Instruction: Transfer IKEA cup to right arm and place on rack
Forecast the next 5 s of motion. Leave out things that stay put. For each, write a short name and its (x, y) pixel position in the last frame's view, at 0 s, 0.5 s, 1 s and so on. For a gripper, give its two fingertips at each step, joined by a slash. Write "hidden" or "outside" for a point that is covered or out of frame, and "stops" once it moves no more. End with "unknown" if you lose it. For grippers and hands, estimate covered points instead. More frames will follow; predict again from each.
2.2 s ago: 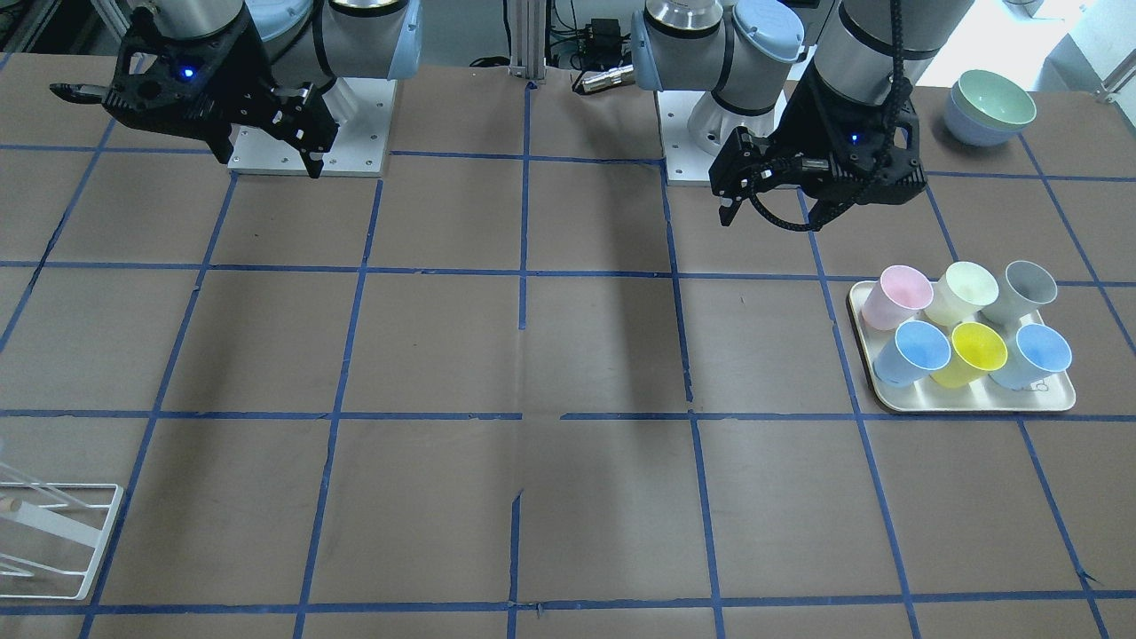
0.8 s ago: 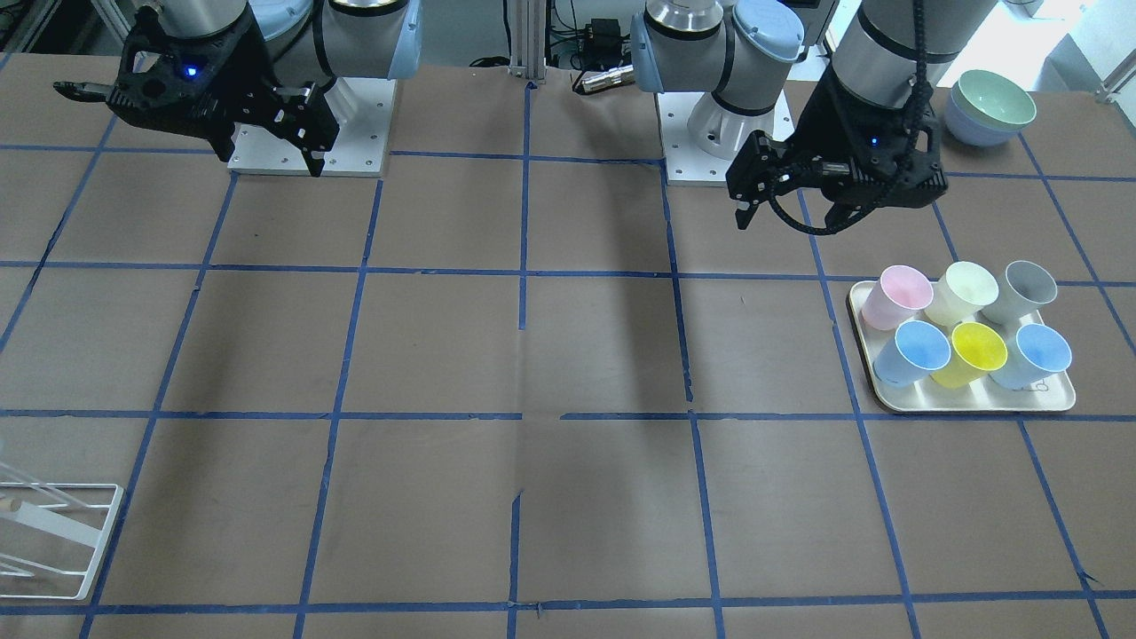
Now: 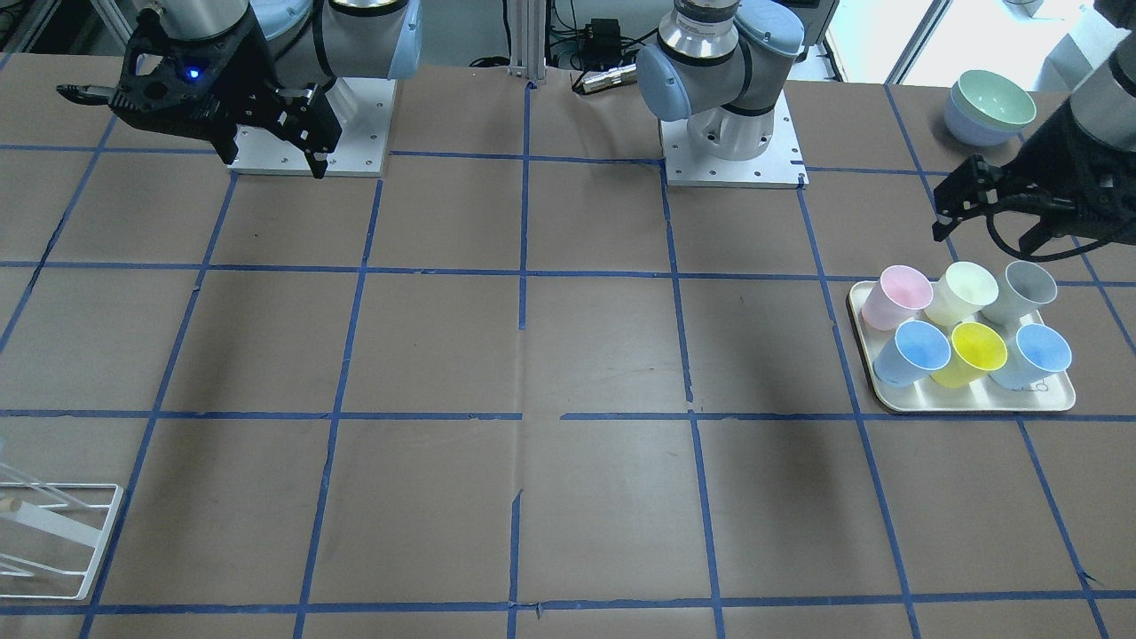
grey plastic cup: (1021, 293) (1021, 293) (1021, 293) (1021, 293) (1020, 293) (1020, 295) (1019, 296) (1027, 289) (1048, 270) (1000, 247) (867, 221)
robot's left gripper: (1021, 250)/(942, 238) (1095, 288)/(1021, 270) (1109, 305)/(1045, 283) (1101, 310)/(1043, 287) (1079, 315)/(1026, 292) (1064, 316)/(1024, 298) (1044, 308)/(1039, 306) (1055, 303)/(1053, 302) (1104, 288)/(1102, 287) (1034, 266)/(1033, 265) (881, 232)/(881, 231)
robot's right gripper: (319, 175)/(238, 162) (327, 176)/(245, 166) (358, 160)/(280, 157) (434, 141)/(366, 159) (454, 128)/(396, 162) (442, 148)/(389, 182) (459, 133)/(414, 176) (475, 96)/(448, 160) (438, 107)/(442, 177) (459, 93)/(465, 167) (502, 116)/(498, 184)

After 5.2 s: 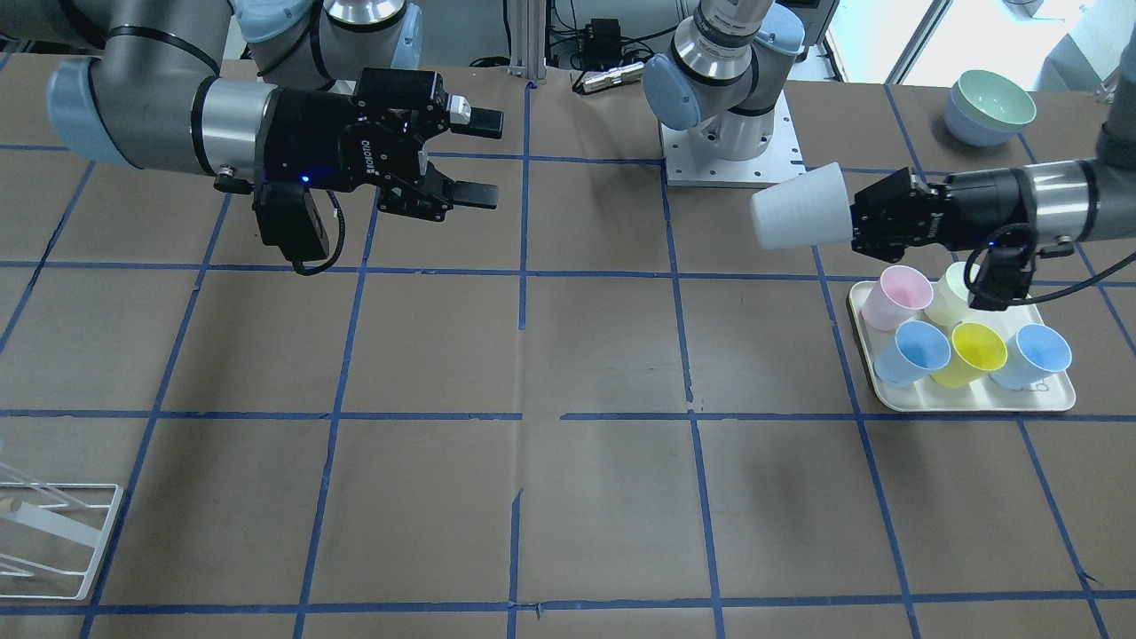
grey plastic cup: (802, 208) (725, 195) (647, 183) (583, 173) (567, 168) (550, 163) (556, 158) (554, 158) (548, 162) (463, 205) (378, 249)
robot's left gripper: (809, 229)/(809, 227) (673, 247)/(673, 246) (603, 227)/(604, 225) (580, 191)/(580, 189) (555, 186)/(555, 184) (553, 188)/(553, 187) (553, 187)/(553, 184) (554, 197)/(556, 169) (571, 196)/(576, 141) (594, 177)/(593, 116) (690, 208)/(648, 162)
robot's right gripper: (504, 132)/(499, 196) (509, 133)/(504, 190) (513, 136)/(511, 192) (512, 151)/(510, 203) (513, 141)/(515, 192) (518, 141)/(519, 189) (526, 148)/(526, 182) (524, 149)/(525, 184) (505, 154)/(508, 190) (417, 181)/(432, 218) (338, 230)/(346, 259)

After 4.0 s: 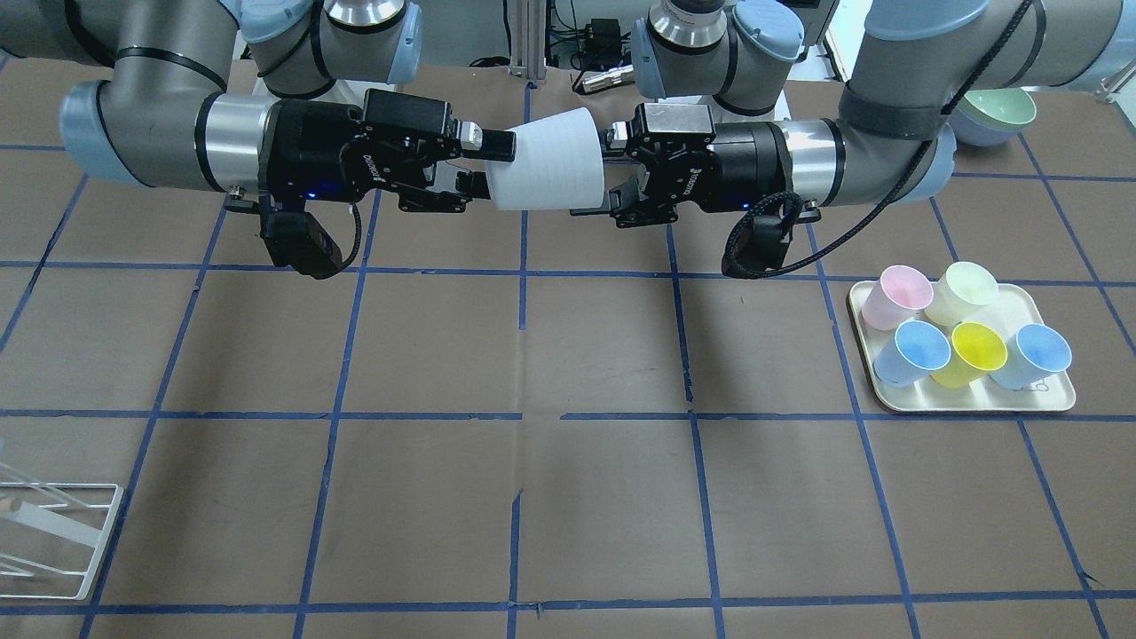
grey plastic cup: (548, 162) (463, 205) (378, 249) (291, 275) (201, 286) (104, 311) (45, 340) (28, 371) (11, 402) (3, 428) (7, 445)
robot's left gripper: (571, 196)/(576, 141) (594, 177)/(593, 116) (690, 208)/(648, 162) (755, 200)/(685, 183) (795, 206)/(718, 203) (806, 226)/(730, 231) (785, 226)/(705, 230) (791, 237)/(709, 242) stops
robot's right gripper: (505, 154)/(508, 190) (417, 181)/(432, 218) (338, 230)/(346, 259) (297, 261)/(273, 275) (216, 269)/(168, 275) (122, 294)/(55, 300) (38, 330)/outside (8, 372)/outside outside outside outside

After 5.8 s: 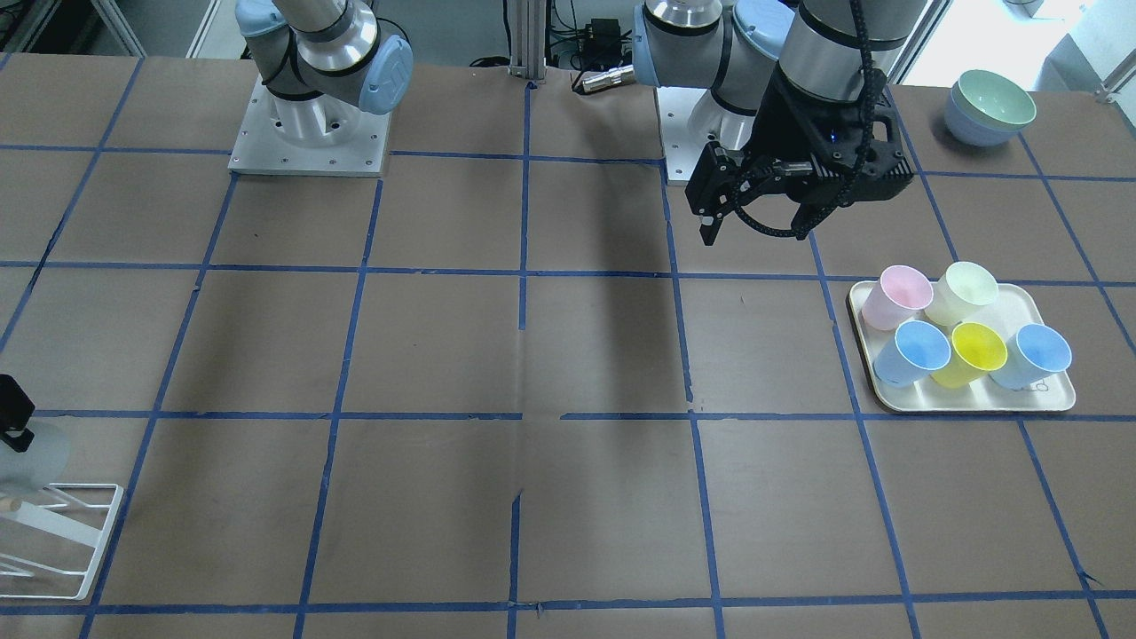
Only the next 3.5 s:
robot's right gripper: (24, 444)/outside (36, 444)/outside (26, 414)/outside (59, 298)/outside (148, 209)/(58, 199) (263, 198)/(174, 189) (295, 184)/(208, 180) (300, 178)/(213, 175)

